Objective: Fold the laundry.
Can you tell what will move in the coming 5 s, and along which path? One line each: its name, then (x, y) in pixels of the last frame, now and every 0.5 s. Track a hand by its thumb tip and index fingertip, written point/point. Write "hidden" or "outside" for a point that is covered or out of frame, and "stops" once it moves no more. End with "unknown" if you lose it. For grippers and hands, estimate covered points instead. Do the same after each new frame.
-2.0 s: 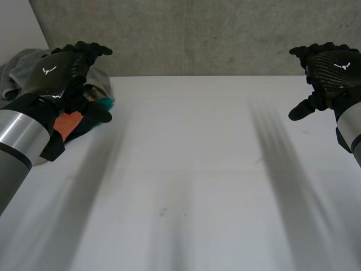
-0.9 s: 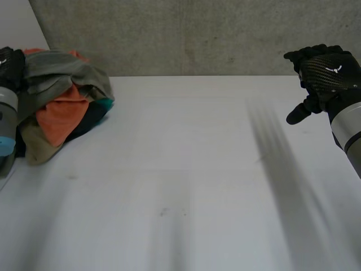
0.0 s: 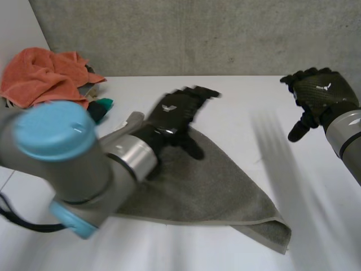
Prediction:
grey towel: (168, 178) (168, 178) (172, 176) (180, 169) (184, 166) (195, 164) (237, 158) (234, 96) (212, 99) (216, 129) (213, 156)
left robot hand: (201, 156)/(218, 94) (85, 187)/(99, 140) (86, 192)/(103, 145) (96, 214)/(115, 176) (103, 214)/(118, 186) (105, 190)/(114, 171) (95, 141)/(100, 125) (127, 65)/(133, 51) (114, 99)/(117, 88) (110, 132)/(114, 120) (93, 196)/(102, 178)
right robot hand: (291, 139)/(281, 81) (263, 219)/(246, 175) (264, 199)/(255, 181) (274, 168)/(266, 152) (278, 159)/(270, 143) (285, 162)/(275, 145) (332, 147)/(316, 130) (337, 52)/(332, 34) (305, 112)/(296, 99) (314, 164)/(308, 151) (347, 201)/(331, 181)

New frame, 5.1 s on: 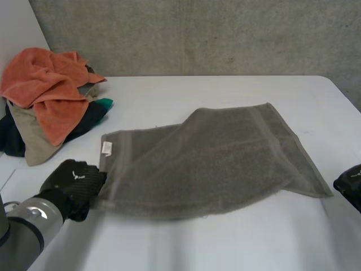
grey towel: (212, 161) (214, 155) (213, 156) (220, 176) (217, 160) (217, 160) (224, 161) (243, 164) (210, 166) (204, 168) (197, 170)
left robot hand: (89, 210)/(99, 191) (95, 157)/(103, 142) (98, 159)/(105, 144) (101, 219)/(110, 201) (113, 147)/(119, 126) (120, 151)/(132, 105) (117, 171)/(132, 120) (115, 165)/(131, 111) (132, 155)/(148, 100) (143, 152)/(159, 95) (153, 149)/(169, 91)
right robot hand: (355, 208)/(336, 186) (315, 192)/(304, 165) (320, 189)/(312, 173) (351, 190)/(341, 172) (313, 136)/(302, 118) (320, 145)/(307, 113) (329, 157)/(319, 142) (288, 134)/(276, 114) (177, 189)/(150, 154) (190, 181)/(164, 139) (204, 173)/(177, 123)

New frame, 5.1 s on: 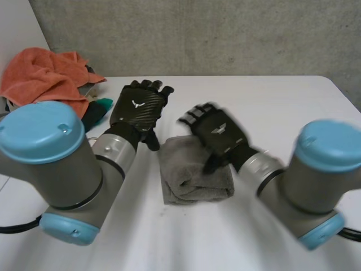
grey towel: (196, 170) (196, 170) (196, 170) (205, 164) (265, 132) (331, 113) (338, 116) stops
orange towel: (50, 88) (50, 88) (50, 88) (50, 88) (50, 88) (50, 88) (50, 88) (50, 88) (139, 118) (211, 144) (214, 149)
left robot hand: (155, 148)/(171, 90) (171, 159)/(188, 102) (173, 176)/(191, 119) (172, 176)/(192, 120) (192, 155)/(218, 94) (215, 149)/(246, 82) (214, 139)/(241, 68) (42, 81)/(46, 34) (142, 110)/(150, 69) (209, 135)/(222, 94) (161, 141)/(176, 91)
right robot hand: (207, 171)/(180, 120) (228, 173)/(215, 124) (237, 189)/(231, 144) (219, 183)/(215, 158) (284, 131)/(281, 112) (343, 110)/(342, 93) outside (286, 171)/(261, 121) (294, 170)/(273, 120) (301, 168)/(285, 116) (269, 181)/(258, 130)

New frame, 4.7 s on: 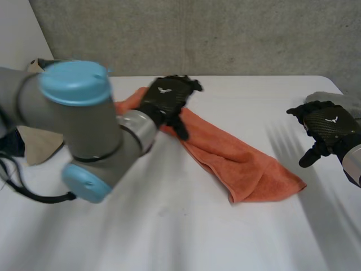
orange towel: (214, 149) (214, 149) (210, 143) (224, 140) (232, 141) (220, 173) (217, 187) (217, 186) (220, 176) (217, 196) (213, 63)
left robot hand: (185, 138)/(201, 89) (146, 143)/(159, 93) (127, 142)/(139, 91) (146, 149)/(151, 107) (148, 148)/(150, 137) (138, 148)/(141, 131) (138, 159)/(146, 132) (140, 183)/(149, 158) (130, 145)/(135, 130) (115, 198)/(126, 182) (102, 3)/(106, 0)
right robot hand: (302, 164)/(288, 112) (247, 192)/(239, 143) (240, 164)/(235, 146) (243, 85)/(234, 63) (268, 52)/(261, 31) (274, 117)/(265, 100) (277, 153)/(267, 139) (280, 157)/(270, 142) (294, 140)/(281, 122) (329, 178)/(306, 161) (338, 6)/(337, 0)

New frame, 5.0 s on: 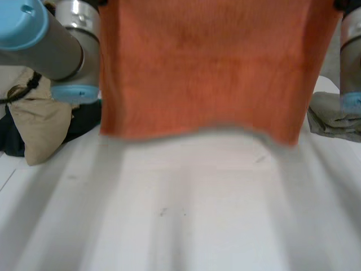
orange towel: (213, 63) (214, 103) (215, 128) (221, 173) (226, 155) (223, 79) (206, 76) (210, 165) (217, 161) (217, 150) (217, 150)
left robot hand: (102, 3)/(106, 0) (112, 105)/(119, 95) (115, 167)/(124, 151) (101, 225)/(114, 207) (119, 153)/(125, 138) (113, 42)/(117, 27) (105, 89)/(109, 73) (87, 219)/(98, 202) (107, 161)/(115, 142) (122, 129)/(130, 91) (122, 155)/(132, 107)
right robot hand: (338, 6)/(337, 0) (319, 99)/(313, 88) (313, 162)/(306, 150) (350, 208)/(337, 193) (327, 143)/(316, 128) (345, 28)/(341, 8) (314, 81)/(305, 65) (342, 186)/(320, 171) (322, 150)/(308, 131) (300, 129)/(288, 98) (323, 162)/(308, 129)

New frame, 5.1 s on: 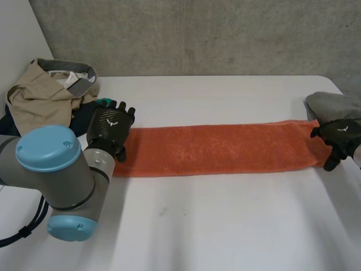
orange towel: (217, 150) (241, 157) (225, 156) (206, 157) (204, 162) (197, 164) (190, 166) (190, 166) (212, 126) (241, 76) (258, 46)
left robot hand: (122, 160)/(132, 110) (116, 158)/(126, 106) (113, 154)/(123, 100) (127, 153)/(139, 98) (153, 155)/(168, 100) (164, 175)/(175, 123) (172, 199)/(177, 153) (171, 161)/(185, 105) (171, 143)/(188, 84) (172, 132)/(189, 70) (172, 125)/(190, 62)
right robot hand: (327, 168)/(312, 135) (344, 131)/(334, 110) (238, 156)/(219, 136) (189, 172)/(166, 147) (231, 152)/(215, 125) (230, 163)/(215, 130) (218, 182)/(204, 141) (218, 195)/(192, 149) (239, 146)/(218, 107) (266, 81)/(255, 53) (282, 42)/(276, 20)

